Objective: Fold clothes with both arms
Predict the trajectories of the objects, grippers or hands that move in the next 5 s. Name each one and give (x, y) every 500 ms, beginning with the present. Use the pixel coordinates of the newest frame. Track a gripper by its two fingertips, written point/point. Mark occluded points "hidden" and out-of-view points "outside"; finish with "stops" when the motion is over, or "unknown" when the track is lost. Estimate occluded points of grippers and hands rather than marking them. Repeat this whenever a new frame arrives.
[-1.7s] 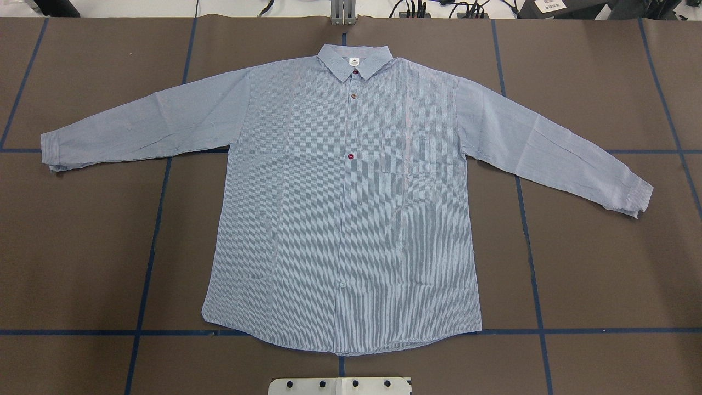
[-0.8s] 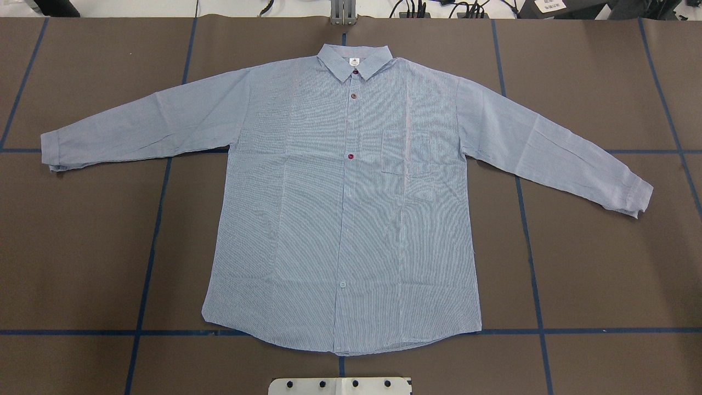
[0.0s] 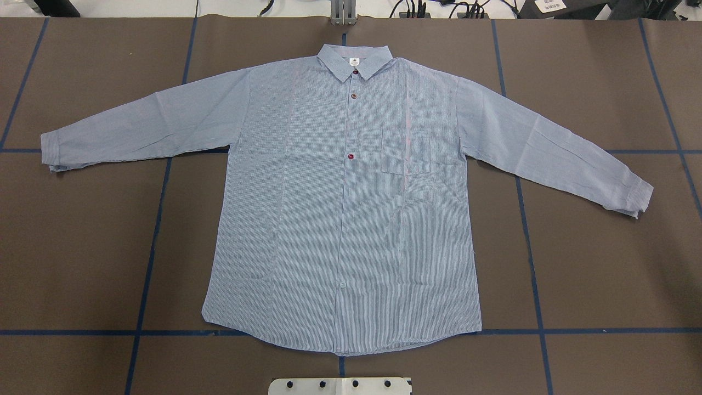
light blue striped shirt: (346, 194) (346, 194) (346, 194) (346, 194) (346, 194) (346, 194) (345, 194) (341, 194) (334, 195) (326, 196) (320, 198)
robot's right gripper: outside (656, 164)/(694, 178) (634, 178)/(668, 193) (630, 188)/(662, 203) (623, 197)/(657, 214) (624, 203)/(645, 213) (626, 202)/(627, 202) (588, 172)/(588, 172) (469, 118)/(469, 118) (387, 104)/(388, 104) (347, 99)/(348, 100)

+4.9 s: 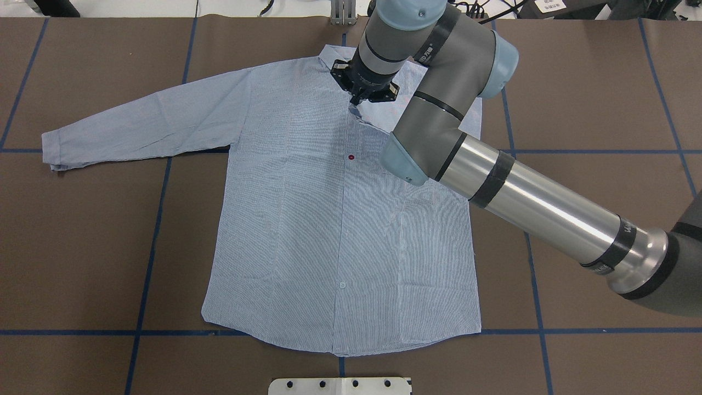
light blue striped shirt: (320, 198) (320, 198) (319, 198) (319, 199) (319, 199) (319, 199) (319, 199) (320, 199) (324, 199) (334, 201) (343, 204)
robot's left gripper: outside outside outside (8, 103)/(47, 107) (18, 134)/(53, 130) (30, 161)/(61, 154) (40, 166)/(60, 161) (56, 159)/(56, 159) (102, 109)/(103, 109) (214, 89)/(214, 89) (319, 98)/(319, 98)
robot's right gripper: (353, 100)/(354, 100) (335, 102)/(342, 104) (321, 93)/(353, 108) (392, 82)/(428, 105) (437, 81)/(471, 103) (444, 81)/(479, 103) (449, 77)/(484, 99) (455, 72)/(489, 95) (468, 70)/(503, 93) (494, 82)/(528, 105) (526, 88)/(562, 110)

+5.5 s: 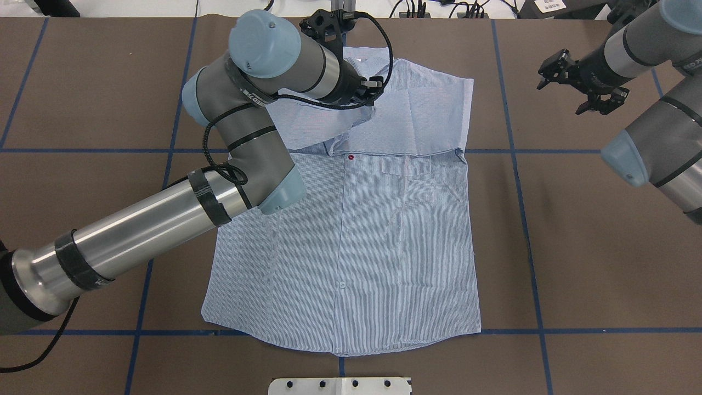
robot's left gripper: (369, 100)/(369, 100) (396, 111)/(396, 111) (415, 119)/(416, 119) (413, 122)/(426, 121) (391, 120)/(433, 114) (321, 126)/(363, 120) (298, 124)/(339, 117) (295, 124)/(337, 117) stops
robot's right gripper: (540, 87)/(576, 110) (549, 93)/(584, 116) (554, 97)/(590, 120) (554, 96)/(590, 119) (552, 118)/(589, 143) (497, 196)/(529, 229) (474, 262)/(500, 298) (462, 286)/(486, 321) (461, 298)/(484, 329) (463, 306)/(484, 335) (467, 315)/(478, 331)

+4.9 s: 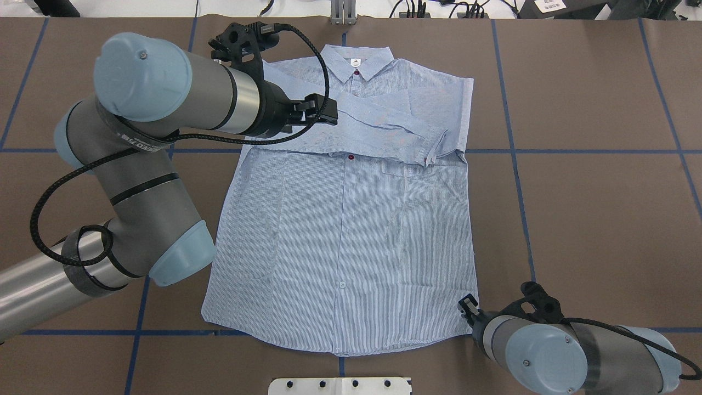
light blue striped shirt: (347, 207) (349, 208) (351, 209) (352, 209) (352, 210) (353, 210) (353, 210) (353, 211) (354, 212) (355, 214) (358, 229)
robot's left gripper: (292, 126)/(333, 119) (283, 130)/(323, 122) (219, 205)/(258, 197) (192, 292)/(228, 282) (193, 314)/(225, 304) (202, 313)/(228, 305) (205, 318)/(228, 311) (207, 322)/(229, 315) (218, 319)/(220, 319) (219, 321)/(220, 321) (224, 344)/(224, 344)
robot's right gripper: (465, 312)/(481, 334) (472, 323)/(472, 323) (483, 323)/(483, 324) (484, 324)/(485, 325) (485, 324)/(485, 325) (486, 325)/(487, 326) (487, 324)/(487, 325) (488, 325)/(488, 326) (489, 324)/(490, 325) (489, 324)/(489, 325) (505, 328)/(505, 328)

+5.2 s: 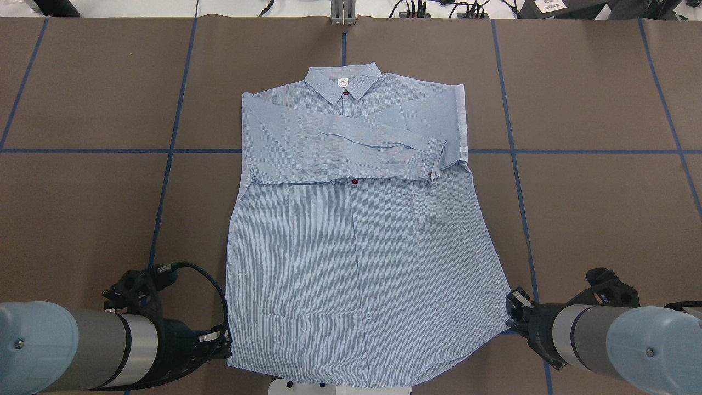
light blue striped shirt: (360, 234) (360, 199) (357, 156) (354, 146) (355, 143) stops
robot's left gripper: (227, 348)/(227, 347) (233, 260)/(234, 260) (207, 168)/(207, 168) (203, 124)/(203, 124) (225, 91)/(225, 91) (242, 80)/(242, 79) (240, 77)/(240, 77) (236, 83)/(238, 81) (226, 82)/(242, 66) (215, 81)/(232, 64) (209, 83)/(225, 66)
robot's right gripper: (510, 322)/(510, 323) (501, 247)/(502, 248) (512, 151)/(512, 152) (516, 100)/(516, 101) (490, 85)/(490, 86) (477, 81)/(477, 81) (471, 81)/(471, 82) (468, 78)/(469, 84) (462, 57)/(468, 95) (467, 129)/(477, 168) (462, 168)/(475, 204)

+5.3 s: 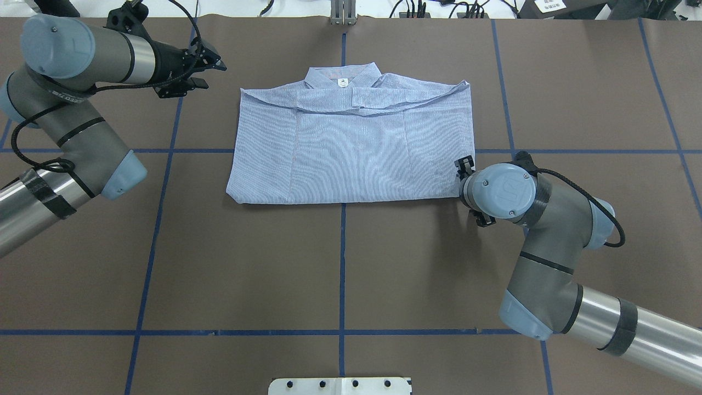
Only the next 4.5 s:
robot's right gripper: (462, 175)/(474, 208) (462, 174)/(473, 206) (465, 180)/(472, 199) (470, 189)/(470, 189) (473, 185)/(473, 185) (473, 182)/(475, 188) (471, 173)/(480, 198) (472, 177)/(479, 194) (475, 185)/(475, 186) (492, 201)/(492, 201)

